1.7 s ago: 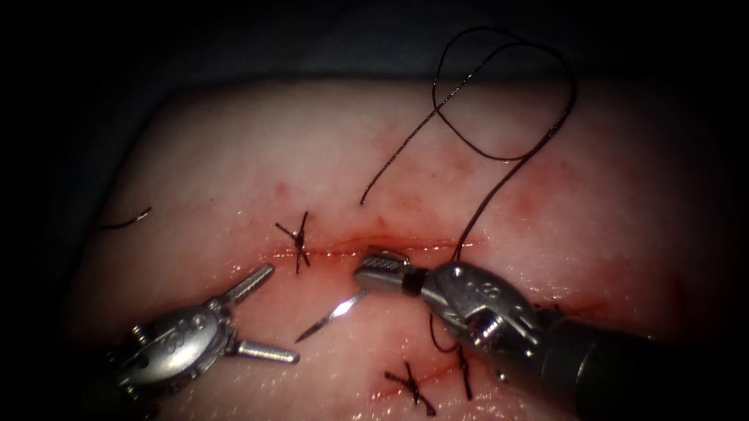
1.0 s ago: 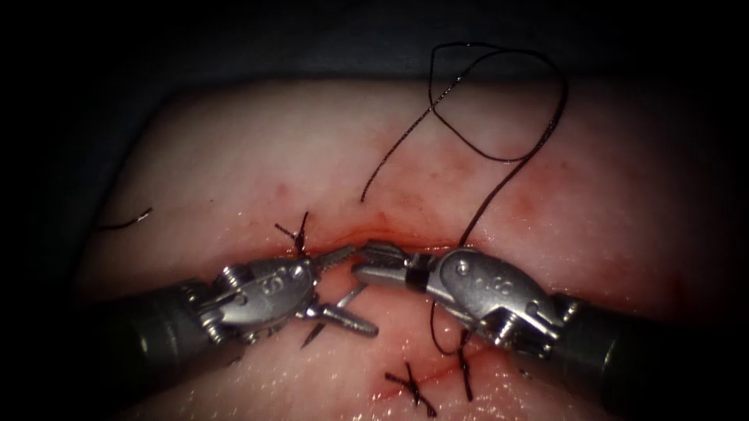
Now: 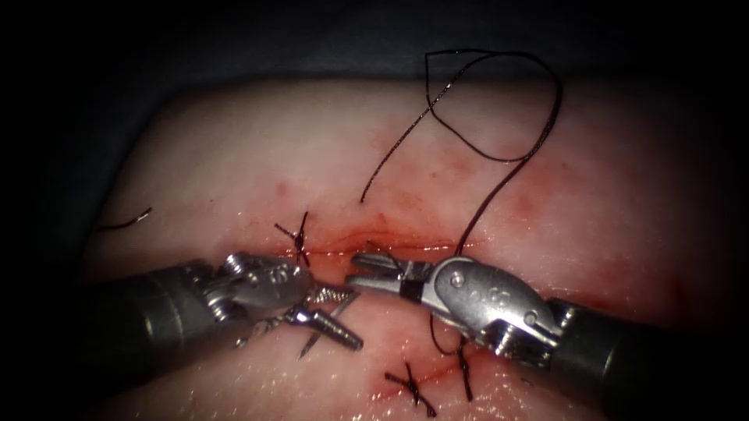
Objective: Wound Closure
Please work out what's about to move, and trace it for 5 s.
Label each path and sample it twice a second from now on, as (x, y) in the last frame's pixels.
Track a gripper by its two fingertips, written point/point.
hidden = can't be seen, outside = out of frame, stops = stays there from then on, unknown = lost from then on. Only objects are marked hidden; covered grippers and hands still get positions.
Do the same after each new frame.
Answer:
curved metal suture needle: (350, 295) (345, 301) (331, 299) (323, 296) (324, 295) (324, 295) (335, 298) (367, 281) (400, 251) (397, 257) (386, 255)
black suture thread: (480, 165) (479, 166) (476, 168) (473, 170) (472, 170) (471, 170) (470, 170) (470, 170) (469, 170) stops
left gripper: (352, 297)/(360, 345) (344, 316)/(348, 340) (336, 312)/(336, 323) (335, 305)/(332, 315) (337, 305)/(334, 317) (340, 306)/(336, 318) (329, 282)/(328, 334) (330, 271)/(331, 330) (349, 278)/(348, 289) (350, 252)/(349, 261) (345, 250)/(342, 260)
right gripper: (352, 258)/(346, 282) (348, 265)/(342, 286) (346, 254)/(336, 303) (342, 245)/(331, 303) (336, 244)/(326, 286) (329, 244)/(321, 269) (330, 249)/(324, 267) (356, 230)/(350, 248) (390, 199)/(385, 218) (388, 206)/(382, 226) (375, 207)/(370, 228)

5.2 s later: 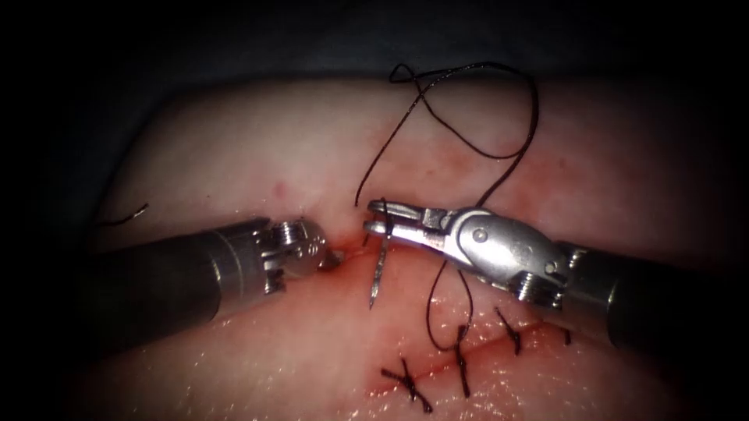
curved metal suture needle: (382, 253) (370, 219) (364, 218) (361, 229) (357, 239) (356, 242) (354, 233) (354, 227) (356, 229) (362, 236) (361, 253)
left gripper: (341, 253)/(336, 264) (341, 251)/(334, 275) (335, 248)/(328, 278) (332, 248)/(324, 280) (330, 248)/(321, 280) (325, 244)/(318, 280) (312, 229)/(310, 279) (306, 232)/(309, 286) (331, 303)/(336, 331) (353, 322)/(357, 345) (345, 333)/(347, 353)
right gripper: (369, 206)/(365, 227) (359, 173)/(355, 194) (351, 177)/(346, 196) (347, 190)/(344, 210) (345, 206)/(341, 225) (340, 211)/(335, 231) (338, 196)/(334, 215) (336, 184)/(333, 201) (338, 179)/(334, 195) (344, 185)/(339, 200) (340, 205)/(335, 220)

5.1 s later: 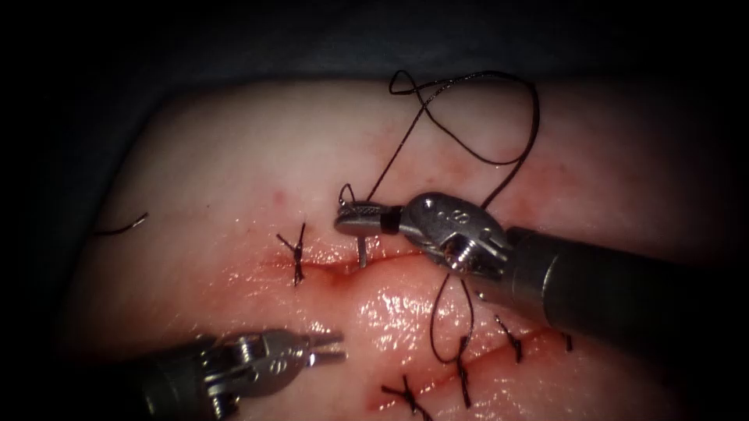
curved metal suture needle: (360, 256) (363, 271) (360, 274) (359, 277) (358, 275) (351, 286) (343, 301) (334, 315) (350, 290) (371, 254) (373, 254)
left gripper: (343, 336)/(345, 354) (338, 349)/(341, 370) (337, 352)/(339, 371) (335, 356)/(338, 372) (336, 360)/(338, 374) (336, 361)/(338, 373) (336, 360)/(338, 371) (336, 359)/(337, 370) (327, 310)/(327, 360) (316, 249)/(314, 349) (366, 270)/(355, 346)
right gripper: (339, 209)/(335, 225) (341, 230)/(335, 244) (338, 232)/(333, 247) (337, 235)/(332, 249) (337, 227)/(332, 240) (332, 239)/(328, 251) (327, 258)/(322, 269) (321, 277)/(316, 287) (355, 250)/(352, 266) (400, 212)/(399, 235) (407, 214)/(406, 237)

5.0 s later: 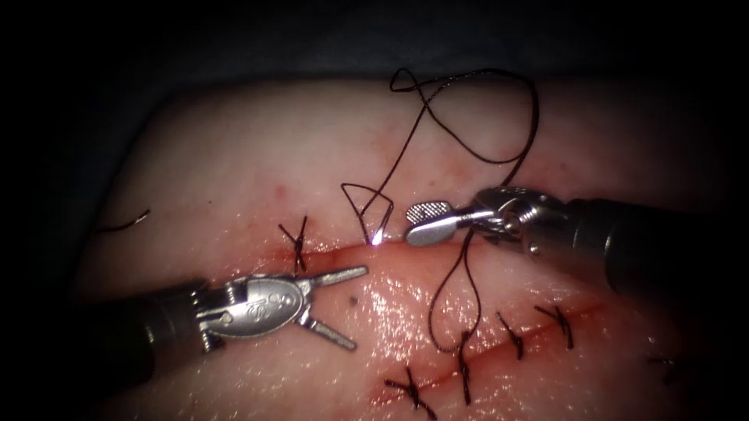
curved metal suture needle: (373, 254) (363, 269) (352, 283) (339, 283) (311, 271) (289, 266) (275, 227) (220, 158) (189, 148) (205, 200) (228, 234)
black suture thread: (453, 178) (452, 183) (452, 188) (451, 191) (450, 191) (444, 190) (428, 188) (400, 187) (389, 190) (390, 195) (394, 201)
left gripper: (366, 270)/(355, 346) (364, 275)/(358, 326) (362, 280)/(362, 306) (359, 268)/(360, 277) (338, 253)/(334, 261) (298, 279)/(292, 294) (257, 268)/(253, 294) (200, 192)/(201, 220) (167, 184)/(170, 212) (176, 254)/(180, 282) (196, 296)/(198, 321)
right gripper: (407, 214)/(406, 237) (403, 225)/(400, 243) (399, 236)/(394, 248) (397, 241)/(391, 250) (398, 240)/(393, 247) (398, 226)/(394, 247) (383, 222)/(380, 268) (356, 265)/(349, 319) (363, 267)/(350, 320) (354, 262)/(338, 316) (335, 282)/(325, 310)

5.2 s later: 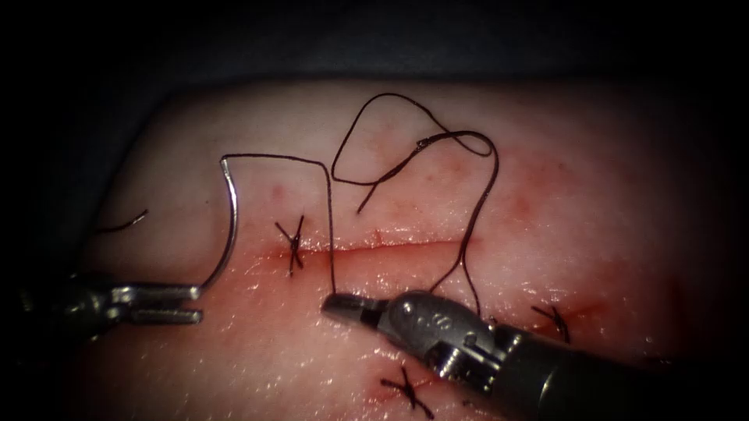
curved metal suture needle: (232, 232) (202, 205) (174, 159) (160, 134) (167, 140) (176, 132) (187, 124) (172, 118) (156, 112) (145, 108) (150, 110)
black suture thread: (394, 203) (364, 240) (360, 221) (357, 210) (358, 210) (348, 240) (348, 240) (347, 228) (346, 217) stops
left gripper: (200, 291)/(201, 316) (185, 257)/(190, 280) (163, 199)/(168, 219) (153, 166)/(159, 185) (161, 173)/(167, 191) (170, 164)/(176, 181) (165, 164)/(170, 180) (149, 157)/(154, 173) (133, 150)/(138, 165) (122, 144)/(126, 160) (127, 147)/(132, 162)
right gripper: (329, 298)/(323, 309) (252, 395)/(246, 407) (304, 327)/(296, 372) (337, 283)/(329, 333) (342, 278)/(337, 288) (322, 391)/(317, 401) (305, 403)/(302, 410) (342, 381)/(342, 411) (378, 358)/(382, 412) (403, 342)/(409, 409) (381, 348)/(384, 392)

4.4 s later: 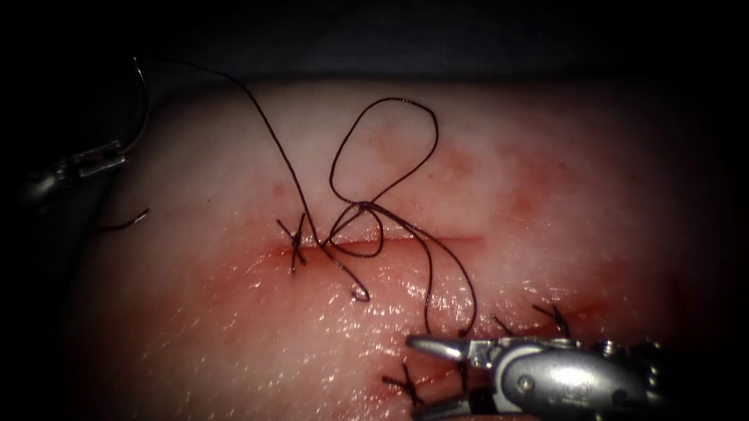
curved metal suture needle: (144, 108) (149, 109) (154, 111) (166, 126) (182, 149) (169, 153) (165, 152) (166, 152) (171, 147) stops
black suture thread: (345, 208) (347, 212) (348, 216) (338, 230) (331, 241) (334, 224) (331, 220) (326, 222) (319, 232) (315, 236) (312, 240)
left gripper: (121, 144)/(125, 159) (126, 146)/(131, 161) (131, 148)/(136, 164) (144, 164)/(149, 180) (160, 191)/(165, 207) (148, 193)/(151, 209) (144, 191)/(148, 207) (145, 191)/(149, 207) (151, 187)/(153, 203) stops
right gripper: (407, 340)/(414, 413) (386, 347)/(389, 396) (364, 353)/(363, 379) outside outside (366, 325)/(390, 392) (355, 283)/(374, 346) (340, 290)/(345, 311) (356, 359)/(358, 369) (349, 381)/(367, 398) (335, 387)/(372, 414)

